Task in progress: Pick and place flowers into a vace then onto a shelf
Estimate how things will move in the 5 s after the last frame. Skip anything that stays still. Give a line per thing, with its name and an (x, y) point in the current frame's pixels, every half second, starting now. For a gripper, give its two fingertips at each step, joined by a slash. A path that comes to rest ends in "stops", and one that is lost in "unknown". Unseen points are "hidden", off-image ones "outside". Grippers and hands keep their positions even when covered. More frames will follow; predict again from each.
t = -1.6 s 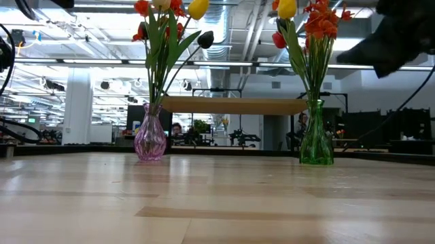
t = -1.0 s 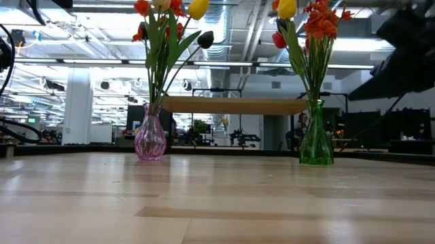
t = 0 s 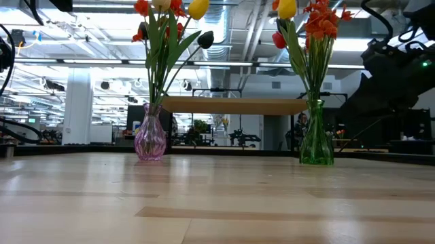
green glass vase: (316, 134) (316, 134) (316, 134) (316, 134) (316, 134) (316, 134) (316, 134) (317, 134) (317, 134) (314, 132) (307, 121)
robot's right gripper: (337, 115)/(345, 119) (332, 112)/(340, 117) (328, 111)/(334, 114) (323, 110)/(330, 111) (315, 111)/(322, 113) (311, 113)/(319, 114) (303, 122)/(312, 122) (302, 120)/(310, 120) (304, 120)/(308, 120) (303, 121)/(307, 121) (292, 103)/(295, 106)

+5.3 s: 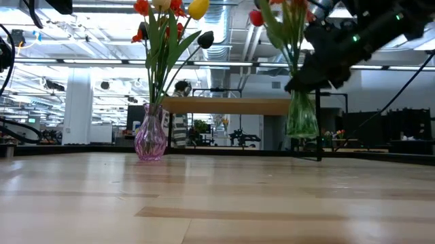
green glass vase: (302, 108) (296, 73) (294, 65) (287, 73) (283, 81) stops
robot's left gripper: outside outside outside outside outside outside outside outside outside outside (118, 34)/(118, 28)
robot's right gripper: (286, 90)/(289, 93) (282, 52)/(284, 56) (287, 42)/(291, 45) (277, 58)/(281, 60) (274, 69)/(279, 71) (273, 68)/(279, 71) (273, 70)/(281, 74) (277, 63)/(286, 68) (293, 57)/(301, 63) (321, 15)/(323, 30) (325, 25)/(327, 37)

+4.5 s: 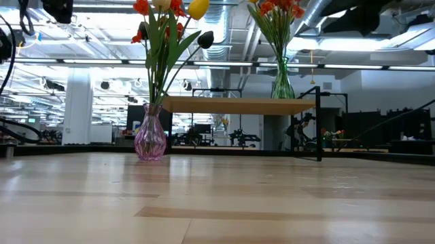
robot's left gripper: outside (118, 34)/(118, 28) (123, 85)/(129, 81) (121, 98)/(130, 96) (124, 116)/(133, 120) (130, 116)/(137, 120) (135, 107)/(138, 107) (143, 116)/(147, 116) (147, 118)/(152, 117) (158, 114)/(162, 112) (159, 116)/(163, 115)
robot's right gripper: (321, 15)/(323, 30) (325, 25)/(327, 37) (328, 14)/(327, 28) (329, 14)/(327, 27) (328, 17)/(326, 29) (326, 20)/(324, 31) stops

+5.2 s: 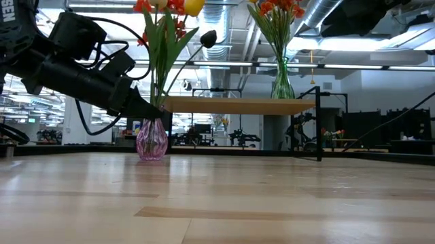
pink glass vase: (152, 134) (157, 121) (167, 99) (174, 65) (170, 51) (170, 56) (174, 63) (185, 75) (185, 80) (185, 83) (184, 84)
robot's left gripper: (159, 116)/(162, 116) (162, 111)/(164, 110) (176, 78)/(177, 73) (180, 45)/(182, 41) (177, 38)/(180, 36) (174, 48)/(178, 46) (179, 46)/(182, 44) (188, 62)/(192, 60) (188, 66)/(192, 65) (190, 70)/(194, 69) (185, 76)/(190, 75)
robot's right gripper: (324, 23)/(323, 34) (321, 29)/(320, 39) (321, 29)/(320, 39) (322, 29)/(320, 39) stops

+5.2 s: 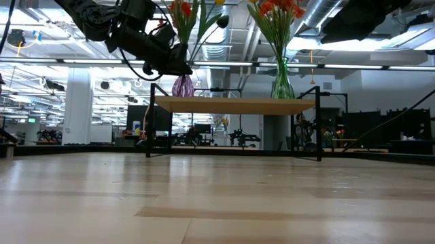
robot's left gripper: (186, 75)/(191, 75) (184, 77)/(192, 75) (179, 74)/(188, 72) (176, 81)/(185, 79) (163, 71)/(171, 68) (143, 17)/(142, 2) (125, 30)/(116, 14) (107, 24)/(94, 7) (107, 36)/(97, 22) (107, 36)/(96, 23) (101, 72)/(90, 62)
robot's right gripper: (324, 31)/(322, 41) (324, 31)/(322, 41) (324, 31)/(322, 41) (324, 31)/(322, 41) (324, 31)/(322, 41) (325, 26)/(322, 40) outside outside/(345, 6) (360, 41)/(340, 57) (354, 48)/(337, 64) (354, 49)/(337, 64)

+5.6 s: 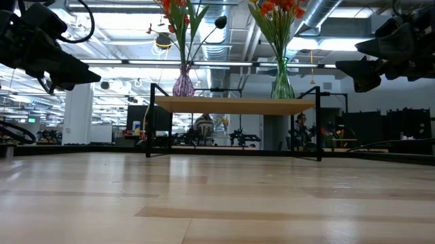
robot's left gripper: (99, 79)/(88, 70) (95, 77)/(80, 67) (95, 73)/(80, 62) (95, 20)/outside (82, 38)/(52, 14) stops

